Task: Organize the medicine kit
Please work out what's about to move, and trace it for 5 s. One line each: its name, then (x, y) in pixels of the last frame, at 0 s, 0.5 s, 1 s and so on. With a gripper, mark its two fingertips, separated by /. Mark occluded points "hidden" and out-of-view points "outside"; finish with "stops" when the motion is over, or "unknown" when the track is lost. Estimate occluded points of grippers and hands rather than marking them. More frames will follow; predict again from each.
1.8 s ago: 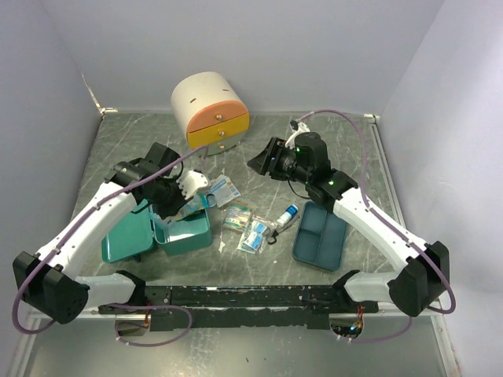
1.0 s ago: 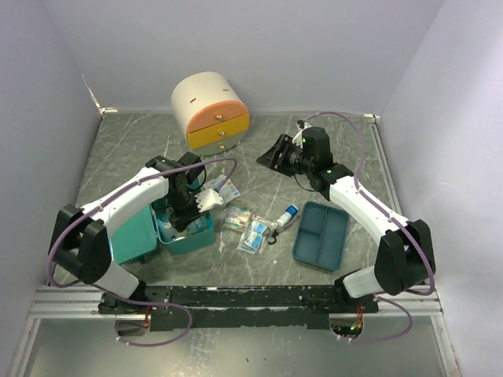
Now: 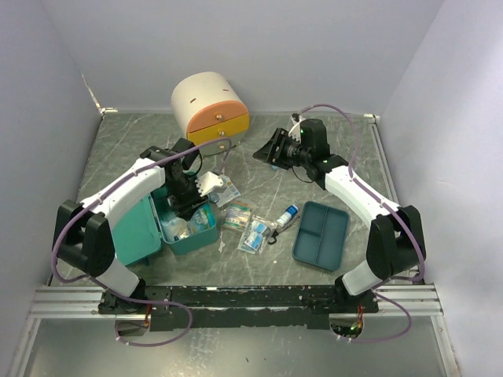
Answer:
teal medicine box with hinged lid: (165, 222) (165, 222) (165, 222) (165, 222) (165, 222) (165, 222) (165, 222) (165, 222) (161, 219) (156, 211) (155, 207)
robot's left gripper: (187, 212)/(190, 220) (185, 222)/(185, 222) (186, 201)/(188, 205) (185, 174)/(196, 185) (192, 211)/(201, 212) (180, 237)/(191, 236) (176, 230)/(188, 228) (176, 219)/(190, 217) (158, 206)/(171, 202) (160, 185)/(173, 182) (165, 179)/(178, 176)
robot's right gripper: (255, 155)/(264, 159) (256, 154)/(265, 159) (257, 156)/(267, 160) (261, 165)/(270, 169) (261, 174)/(270, 178) (260, 176)/(270, 180) (260, 178)/(270, 182) (258, 173)/(268, 177) (243, 175)/(254, 178) (231, 181)/(242, 182) (226, 188)/(236, 188)

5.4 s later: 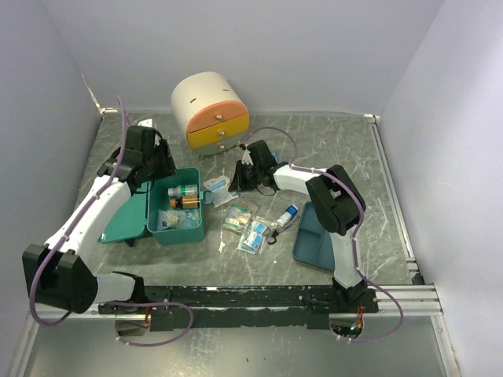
white gauze packet: (221, 190) (226, 160) (207, 154) (201, 151) (196, 149) (193, 125) (191, 122) (196, 130) (196, 131) (202, 141) (176, 188)
robot's left gripper: (159, 172)/(175, 168) (157, 156)/(182, 151) (188, 162)/(200, 158) (195, 158)/(197, 157) (188, 147)/(191, 150) (181, 128)/(185, 133) (182, 124)/(185, 129) (189, 132)/(191, 137) (181, 120)/(197, 149) (156, 125)/(183, 135) (133, 120)/(160, 113)
robot's right gripper: (230, 190)/(230, 190) (236, 160)/(237, 160) (219, 153)/(219, 153) (215, 157)/(216, 157) (222, 144)/(229, 148) (210, 119)/(220, 131) (211, 111)/(220, 129) (199, 113)/(206, 127) (197, 124)/(199, 128) (201, 133)/(204, 133) (169, 185)/(171, 182)

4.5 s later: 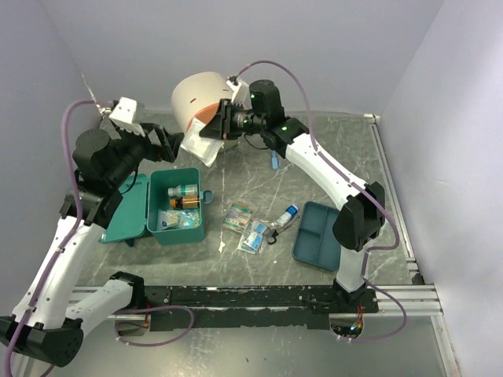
white gauze packet: (202, 142) (174, 191) (175, 215) (176, 218) (179, 219) stops
robot's left gripper: (154, 125)/(182, 133) (132, 119)/(159, 113) (135, 120)/(162, 113) (131, 121)/(158, 113) (131, 121)/(159, 114) (130, 124)/(158, 117) (150, 167)/(175, 165) (146, 187)/(171, 180) (138, 183)/(163, 175) (139, 178)/(163, 170) (143, 177)/(167, 170)
robot's right gripper: (199, 134)/(203, 134) (169, 188)/(171, 185) (170, 213)/(171, 210) (173, 227)/(175, 221) (174, 215)/(180, 206) (170, 199)/(177, 191) (204, 171)/(217, 166) (250, 187)/(264, 188) (246, 206)/(259, 207) (242, 209)/(252, 210) (242, 208)/(244, 208)

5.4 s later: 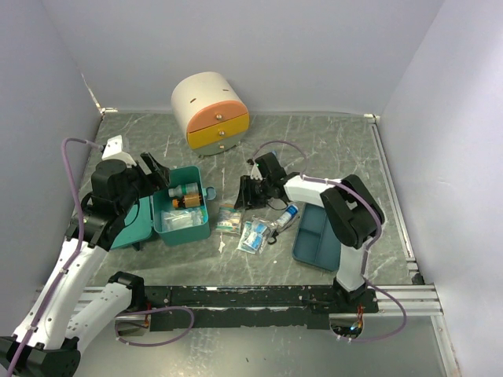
clear bag of colourful bandages: (229, 219) (230, 209) (232, 160) (228, 133) (217, 141) (212, 146) (202, 163) (192, 180) (187, 192) (187, 200) (188, 206)
robot's left gripper: (144, 177)/(168, 169) (154, 171)/(175, 167) (172, 150)/(192, 152) (201, 135)/(215, 145) (218, 135)/(220, 147) (218, 147)/(220, 157) (217, 155)/(218, 157) (205, 172)/(206, 173) (182, 208)/(185, 207) (181, 220)/(184, 219) (192, 221)/(195, 219)
robot's right gripper: (235, 208)/(243, 208) (237, 201)/(238, 201) (244, 146)/(244, 146) (237, 127)/(237, 126) (228, 135)/(228, 135) (225, 132)/(225, 131) (223, 135)/(224, 133) (235, 139)/(250, 131) (247, 158)/(263, 156) (246, 167)/(262, 165) (245, 171)/(260, 169)

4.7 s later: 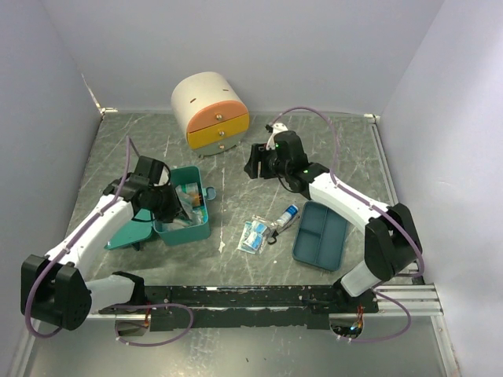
clear bag of colourful bandages: (186, 204) (189, 209) (188, 213) stops
robot's left gripper: (185, 220)/(188, 218) (194, 223)/(199, 221) (182, 221)/(195, 216) (178, 217)/(186, 215) (188, 214)/(194, 213) (185, 223)/(196, 219) (183, 219)/(197, 215) (179, 197)/(194, 195) (153, 182)/(177, 182) stops
robot's right gripper: (246, 168)/(261, 166) (246, 174)/(261, 173) (246, 176)/(261, 175) (246, 176)/(261, 174) (246, 177)/(260, 175) (246, 179)/(260, 177) (250, 179)/(264, 179) (262, 190)/(276, 193) (263, 224)/(277, 228) (258, 232)/(272, 238) (259, 237)/(271, 242)

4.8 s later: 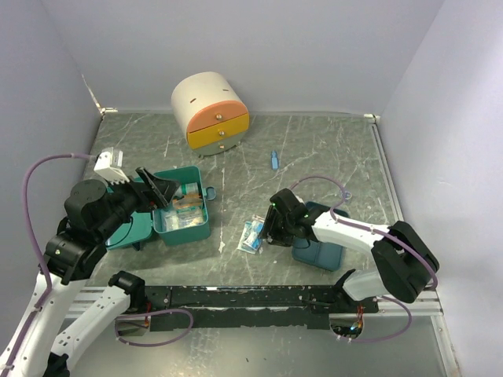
clear bag of blue wipes: (257, 234) (256, 234) (252, 230) (254, 196) (227, 170) (208, 178) (206, 183) (201, 190) (193, 196) (188, 203) (191, 211)
robot's left gripper: (156, 184)/(178, 181) (156, 184)/(177, 181) (154, 184)/(176, 181) (178, 192)/(196, 191) (200, 193)/(205, 189) (203, 181)/(199, 178) (203, 188)/(201, 188) (201, 184)/(201, 184) (175, 193)/(177, 192) (187, 212)/(189, 211) (188, 219)/(195, 217)
robot's right gripper: (259, 237)/(272, 242) (259, 239)/(268, 243) (259, 232)/(260, 232) (253, 197)/(253, 197) (221, 171)/(222, 170) (209, 181)/(210, 181) (209, 183)/(209, 182) (215, 182)/(224, 176) (233, 178)/(247, 176) (230, 183)/(243, 183) (227, 186)/(239, 185)

